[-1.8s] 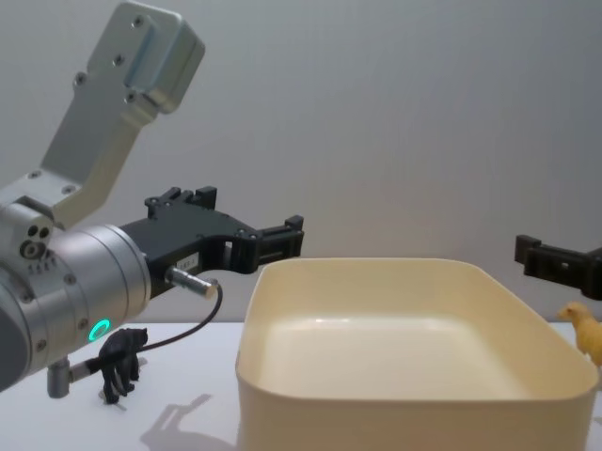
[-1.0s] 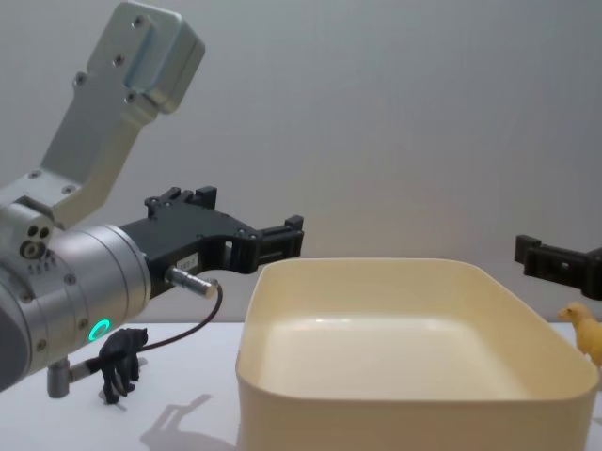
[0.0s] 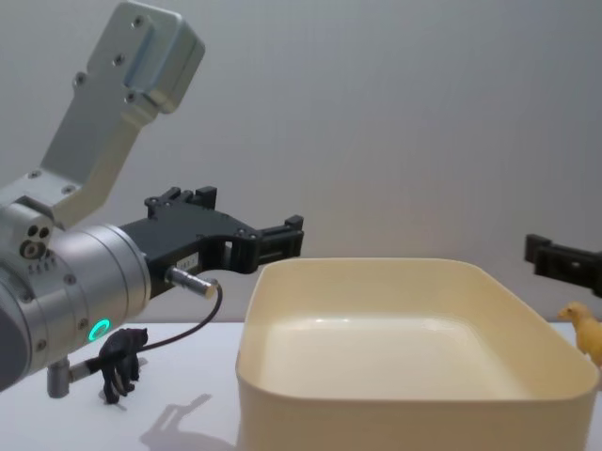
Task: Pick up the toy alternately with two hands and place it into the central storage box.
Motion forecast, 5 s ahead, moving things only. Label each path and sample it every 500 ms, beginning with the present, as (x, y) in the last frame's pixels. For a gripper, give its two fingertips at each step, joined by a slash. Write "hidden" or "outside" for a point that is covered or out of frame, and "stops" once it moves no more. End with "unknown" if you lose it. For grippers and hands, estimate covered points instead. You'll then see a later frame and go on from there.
robot's right gripper: (530, 244)/outside outside outside outside outside outside outside outside outside (544, 236)/(564, 231) (423, 239)/(458, 234)

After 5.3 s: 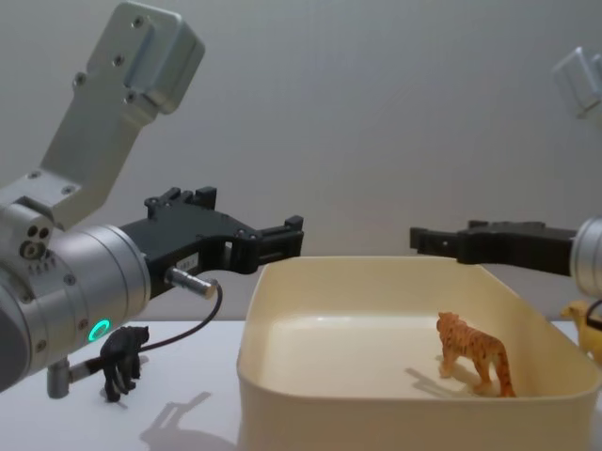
yellow toy sheep: (592, 337) (592, 337) (592, 337) (592, 337) (591, 338) (586, 339) (585, 338) (578, 278) (568, 204) (484, 207) (369, 312)
robot's right gripper: (417, 235)/(469, 227) (509, 216)/(576, 208) (597, 252)/outside outside (567, 330)/outside (549, 345)/(597, 336) (562, 346)/(587, 341) (581, 299)/outside (558, 206)/(583, 201) (467, 202)/(489, 199) (386, 214)/(424, 209)

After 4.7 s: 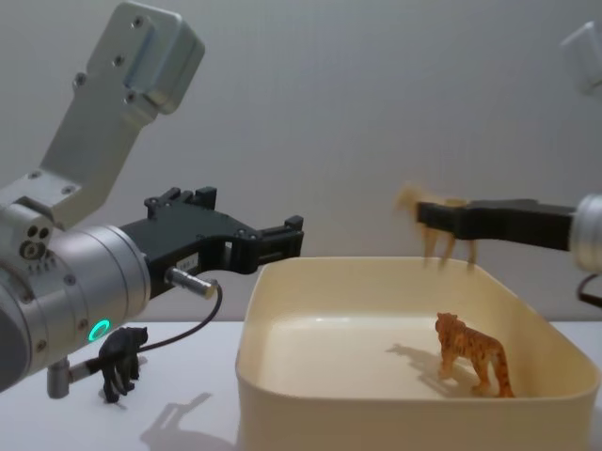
yellow toy sheep: (439, 221) (322, 373) (326, 374) stops
robot's left gripper: (210, 203)/(290, 232) (210, 203)/(290, 232) (210, 203)/(290, 232) (177, 191)/(261, 212) (161, 170)/(244, 180) (185, 171)/(263, 182) (205, 213)/(278, 225) (170, 245)/(243, 253) (108, 283)/(185, 289) (72, 325)/(151, 331) (69, 345)/(143, 349)
robot's right gripper: (426, 209)/(450, 206) (388, 211)/(436, 205) (465, 186)/(525, 180) (509, 171)/(572, 165) (522, 166)/(586, 160) (526, 165)/(590, 158) stops

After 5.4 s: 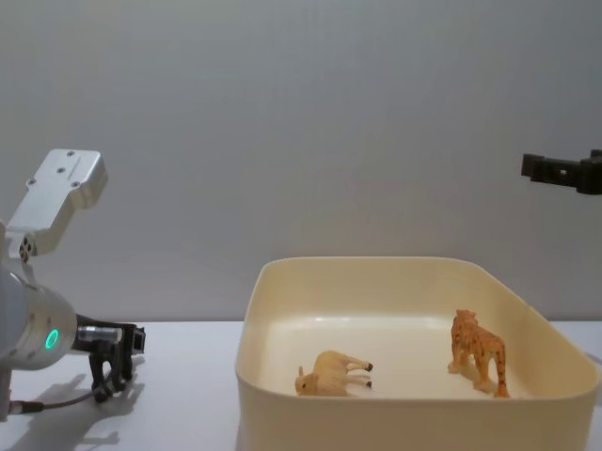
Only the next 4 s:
yellow toy sheep: (330, 376) (330, 376) (330, 376) (330, 376) (330, 376) (330, 376) (330, 376) (320, 377) (294, 378)
black toy panther: (114, 359) (110, 341) (135, 281) (183, 205) (238, 155) (293, 143) (338, 194) (361, 280) (375, 326)
robot's left gripper: (81, 350)/(129, 352) (94, 342)/(119, 343) (120, 275)/(143, 277) (169, 198)/(191, 202) (230, 148)/(249, 155) (291, 131)/(308, 142) (342, 168)/(355, 183) (358, 223)/(375, 258) (353, 213)/(380, 270)

